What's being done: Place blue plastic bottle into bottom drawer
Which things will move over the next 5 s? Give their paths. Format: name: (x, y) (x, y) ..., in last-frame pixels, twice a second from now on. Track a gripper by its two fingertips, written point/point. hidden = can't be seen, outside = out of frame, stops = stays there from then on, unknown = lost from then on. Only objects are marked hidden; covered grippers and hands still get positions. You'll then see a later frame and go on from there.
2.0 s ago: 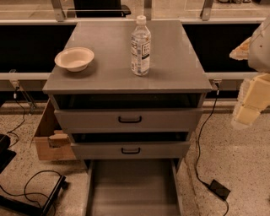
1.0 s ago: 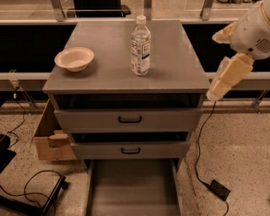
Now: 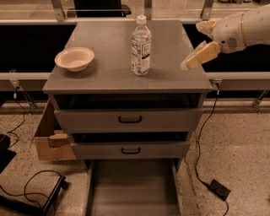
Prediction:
clear plastic bottle with white cap: (141, 48) (141, 48) (141, 48) (141, 48) (141, 48) (141, 48) (141, 48) (137, 49) (137, 48) (137, 46) (138, 38)
white robot gripper with yellow fingers: (183, 67)/(197, 26) (181, 67)/(193, 27) (169, 68)/(184, 33) (153, 67)/(171, 38) (142, 63)/(161, 37) (133, 62)/(152, 35) (124, 58)/(140, 34) (122, 54)/(133, 37) (122, 52)/(133, 36) (122, 51)/(133, 35) (123, 44)/(135, 27)

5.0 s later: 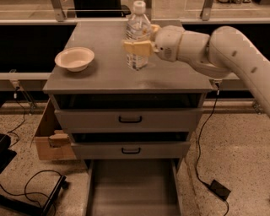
clear plastic bottle with white cap: (138, 38) (136, 49) (135, 79) (131, 123) (130, 145) (128, 155) (124, 160) (112, 174) (103, 186) (104, 181) (105, 182)
white robot gripper with yellow fingers: (123, 44)/(135, 27) (118, 55)/(132, 35) (115, 84)/(133, 62) (115, 127)/(132, 108) (115, 149)/(132, 132) (115, 157)/(131, 142) (111, 162)/(127, 147) (101, 178)/(113, 162) (92, 192)/(102, 175) (94, 186)/(104, 171) (95, 186)/(105, 171)

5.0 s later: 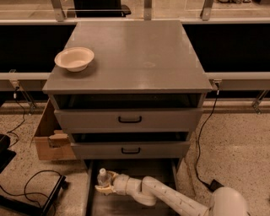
white robot gripper with yellow fingers: (95, 186)/(105, 171) (99, 189)/(107, 173) (101, 190)/(107, 174) (100, 190)/(106, 174) (100, 190)/(106, 174) (100, 192)/(106, 173) (101, 199)/(105, 170) (104, 199)/(110, 166) (110, 194)/(119, 161) (114, 188)/(125, 159) (116, 183)/(124, 160)

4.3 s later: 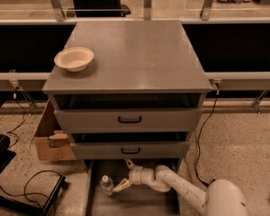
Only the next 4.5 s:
white robot gripper with yellow fingers: (113, 190)/(125, 158) (115, 185)/(125, 159) (117, 179)/(124, 160) (119, 174)/(122, 165) (123, 176)/(124, 175) (132, 189)/(132, 187) (140, 197)/(140, 195) (140, 197)/(140, 195) (143, 193)/(144, 191) (161, 189)/(162, 187)

